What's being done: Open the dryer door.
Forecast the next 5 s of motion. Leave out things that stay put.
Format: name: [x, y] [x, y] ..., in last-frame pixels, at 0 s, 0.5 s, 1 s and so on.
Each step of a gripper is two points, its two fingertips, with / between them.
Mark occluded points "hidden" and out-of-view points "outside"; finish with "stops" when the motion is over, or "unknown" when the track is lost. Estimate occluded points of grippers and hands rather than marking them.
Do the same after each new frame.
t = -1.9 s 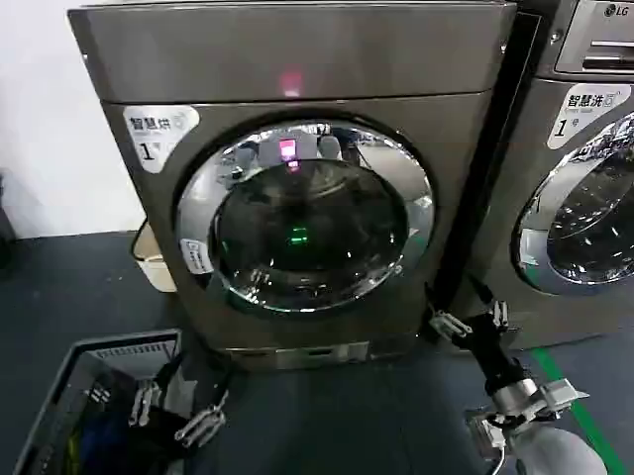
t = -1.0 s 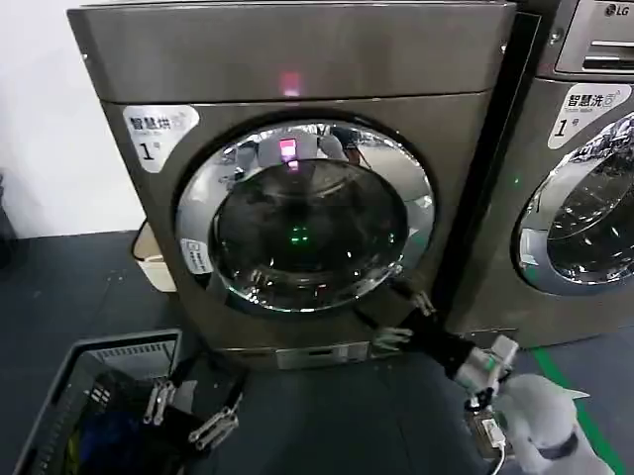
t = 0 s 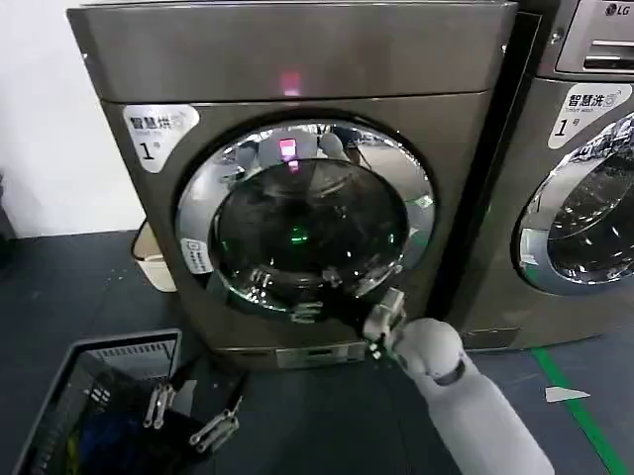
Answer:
round glass dryer door: [305, 216] [305, 216] [305, 216] [305, 216] [305, 216] [305, 217] [304, 219] [302, 225] [301, 232] [302, 241] [305, 252]
left gripper: [203, 351]/[249, 370] [200, 349]/[247, 369] [196, 348]/[246, 367] [195, 347]/[245, 366] [196, 347]/[244, 365] [183, 345]/[231, 361] [160, 342]/[211, 353] [128, 332]/[173, 346] [79, 328]/[118, 347] [72, 289]/[112, 303] [103, 268]/[142, 284]
right gripper: [267, 305]/[300, 262] [230, 288]/[266, 246] [205, 274]/[243, 236] [193, 272]/[230, 236] [181, 273]/[216, 236] [175, 276]/[209, 238] [172, 280]/[207, 240] [168, 300]/[201, 250] [171, 314]/[204, 262] [190, 343]/[213, 286] [221, 375]/[232, 315]

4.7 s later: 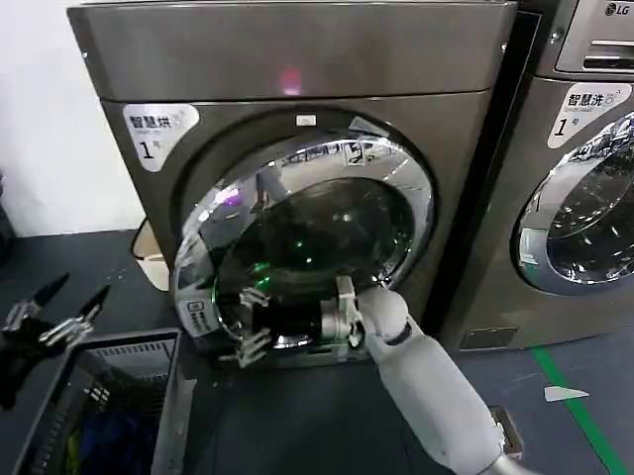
round glass dryer door: [302, 244] [307, 257] [312, 271] [315, 275] [322, 285] [343, 304] [400, 319] [477, 324] [531, 321] [544, 308] [548, 288]
left gripper: [69, 274]/[110, 285] [125, 264]/[164, 283] [181, 254]/[217, 281] [210, 256]/[243, 287] [241, 264]/[265, 302] [290, 279]/[308, 326] [346, 302]/[368, 348] [403, 318]/[428, 361] [456, 321]/[483, 366] [489, 318]/[519, 362] [499, 301]/[530, 340]
right gripper: [198, 354]/[217, 296] [236, 388]/[242, 328] [274, 423]/[266, 360] [332, 408]/[328, 350] [403, 368]/[415, 320] [505, 315]/[548, 290] outside outside outside outside outside

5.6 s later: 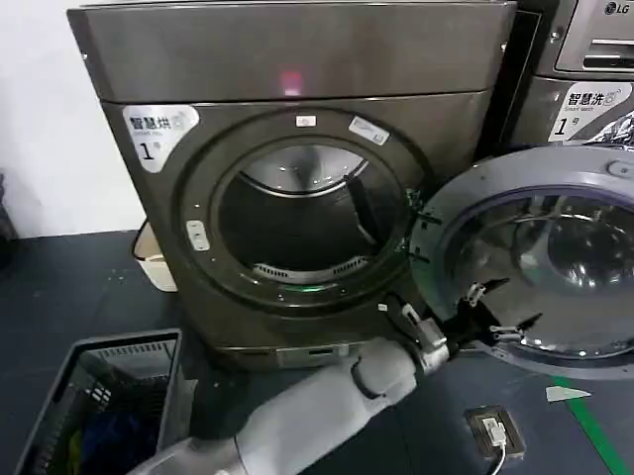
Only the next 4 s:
left gripper: [510, 279]/[543, 314] [468, 278]/[500, 316] [410, 282]/[442, 326] [330, 305]/[353, 347] [249, 329]/[264, 369] [178, 356]/[181, 401] [149, 372]/[144, 416] [128, 377]/[117, 421] [116, 375]/[102, 419]

